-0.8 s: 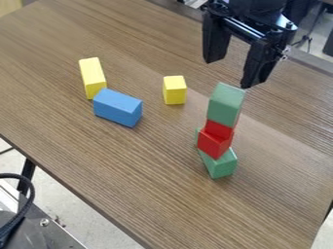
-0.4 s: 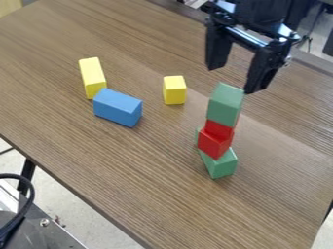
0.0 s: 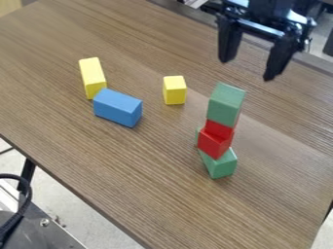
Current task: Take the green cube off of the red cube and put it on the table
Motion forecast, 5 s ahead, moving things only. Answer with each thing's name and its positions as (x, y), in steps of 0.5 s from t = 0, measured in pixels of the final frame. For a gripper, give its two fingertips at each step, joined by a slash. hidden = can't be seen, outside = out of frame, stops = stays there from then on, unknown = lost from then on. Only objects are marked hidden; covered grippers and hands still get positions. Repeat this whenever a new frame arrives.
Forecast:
green cube: (226, 104) (226, 105) (226, 105) (227, 106) (227, 111) (234, 99) (267, 58) (268, 71) (254, 121) (259, 122) (265, 122)
black robot gripper: (224, 62)/(266, 80) (219, 74)/(264, 90) (215, 86)/(262, 100) (210, 99)/(259, 110) (213, 102)/(248, 113) (220, 90)/(255, 101) (253, 51)/(287, 60) (259, 62)/(286, 75) (247, 112)/(270, 125) (254, 108)/(275, 124) (261, 105)/(279, 124)

